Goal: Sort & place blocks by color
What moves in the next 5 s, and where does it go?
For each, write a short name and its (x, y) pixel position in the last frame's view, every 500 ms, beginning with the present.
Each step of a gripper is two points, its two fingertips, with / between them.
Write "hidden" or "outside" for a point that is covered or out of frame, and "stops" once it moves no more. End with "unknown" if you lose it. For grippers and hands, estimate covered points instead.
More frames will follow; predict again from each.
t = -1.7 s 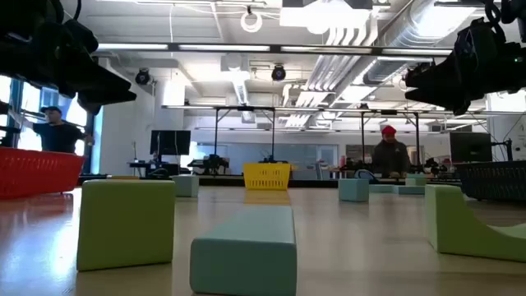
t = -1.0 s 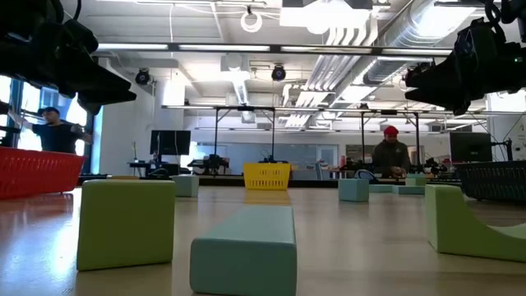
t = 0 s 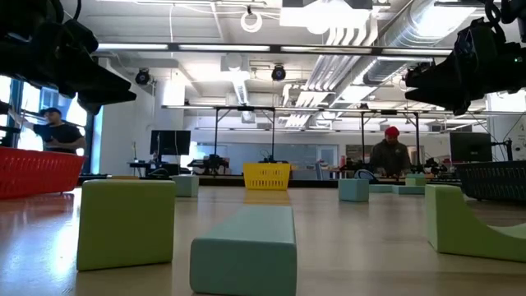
robot's right gripper: (405, 87)/(404, 97) (405, 87)/(404, 97) (405, 87)/(404, 97) (405, 87)/(404, 97) (405, 87)/(404, 97) (405, 87)/(404, 97) (404, 85)/(404, 96) (404, 81)/(404, 95) (406, 50)/(402, 69) (405, 12)/(398, 36) (388, 28)/(388, 56)

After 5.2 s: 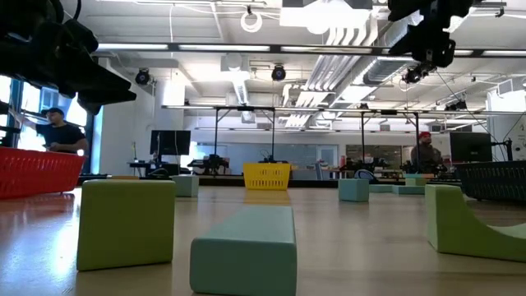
robot's right gripper: (391, 24)/(392, 53) (448, 55)/(445, 82) outside outside outside outside outside outside (423, 125)/(430, 123) (472, 119)/(484, 114) (522, 143)/outside

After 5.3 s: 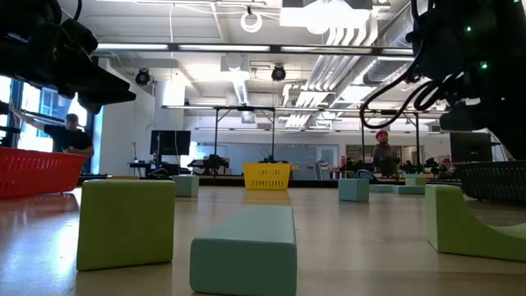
light blue block: (185, 186) (185, 186) (185, 186) (185, 186) (185, 186) (185, 186) (185, 186) (185, 186) (186, 186) (187, 184) (178, 150)
robot's left gripper: (134, 96)/(129, 88) (135, 95)/(130, 86) (138, 75)/(132, 63) (149, 74)/(143, 63) (171, 97)/(166, 91) (190, 119)/(183, 116) (193, 154)/(185, 154) (190, 176)/(182, 179) (195, 189)/(188, 193) (193, 189)/(189, 191) (195, 153)/(190, 155)
robot's right gripper: outside (521, 166)/outside (512, 166)/outside (460, 133)/(482, 126) (429, 117)/(450, 113) (426, 117)/(447, 113) (425, 116)/(445, 112) (423, 117)/(444, 113) (422, 117)/(442, 113) stops

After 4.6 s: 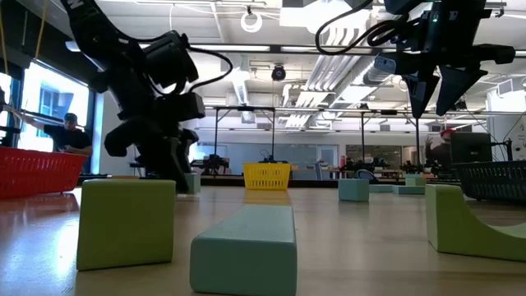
light blue block: (187, 183) (176, 142) (155, 111) (108, 112) (68, 132) (65, 139) (61, 145) hidden hidden hidden hidden
robot's left gripper: (194, 187)/(189, 189) (192, 143)/(187, 145) (162, 109)/(159, 109) (113, 121)/(111, 118) (57, 140)/(56, 139) (51, 142)/(53, 140) (53, 148)/(59, 148) (58, 151)/(65, 152) (53, 153)/(61, 154) (89, 119)/(93, 118) (105, 110)/(109, 110)
robot's right gripper: (418, 117)/(439, 114) (418, 117)/(438, 114) (414, 125)/(431, 119) (415, 135)/(429, 128) (409, 144)/(422, 138) (416, 148)/(430, 145) (411, 149)/(425, 147) (411, 149)/(425, 147) (411, 149)/(425, 146) (404, 158)/(418, 156) (407, 176)/(421, 172)

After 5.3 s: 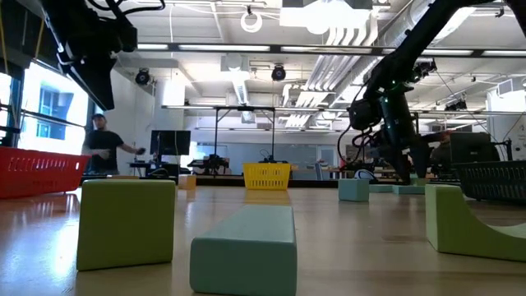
small green block: (418, 184) (420, 184) (411, 174) (367, 154) (309, 139) (275, 135) (272, 150) hidden hidden hidden hidden
robot's left gripper: (108, 109)/(112, 109) (110, 109)/(114, 108) (112, 107)/(116, 108) (113, 107)/(117, 107) (113, 107)/(118, 107) (113, 107)/(117, 107) (113, 107)/(117, 107) (112, 107)/(117, 108) (114, 107)/(122, 104) (122, 109)/(126, 102) (133, 122)/(134, 113)
robot's right gripper: (410, 184)/(423, 180) (416, 186)/(424, 183) (412, 173)/(419, 171) (363, 155)/(370, 154) (295, 124)/(302, 127) (268, 128)/(275, 131) (268, 148)/(274, 151) (263, 147)/(275, 152) (257, 126)/(270, 135) (251, 116)/(264, 126) (251, 117)/(264, 127)

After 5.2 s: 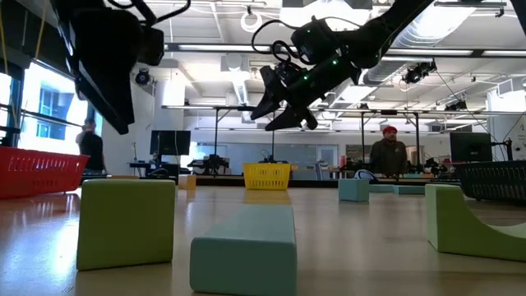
yellow-orange block: (123, 187) (123, 187) hidden hidden hidden (183, 89) (212, 41) (228, 11) (231, 1) stops
robot's left gripper: (129, 134)/(134, 127) (126, 166)/(132, 165) (126, 184)/(130, 188) (132, 186)/(131, 188) (150, 151)/(149, 150) (187, 90)/(188, 83) (218, 42)/(218, 30) (231, 13)/outside (234, 3)/outside (234, 4)/outside (233, 14)/outside
robot's right gripper: (252, 119)/(265, 129) (252, 119)/(265, 129) (253, 120)/(266, 130) (246, 122)/(259, 132) (249, 112)/(258, 121) (250, 94)/(256, 94) (232, 46)/(242, 42) (224, 10)/(236, 5) outside outside (228, 6)/(233, 4)

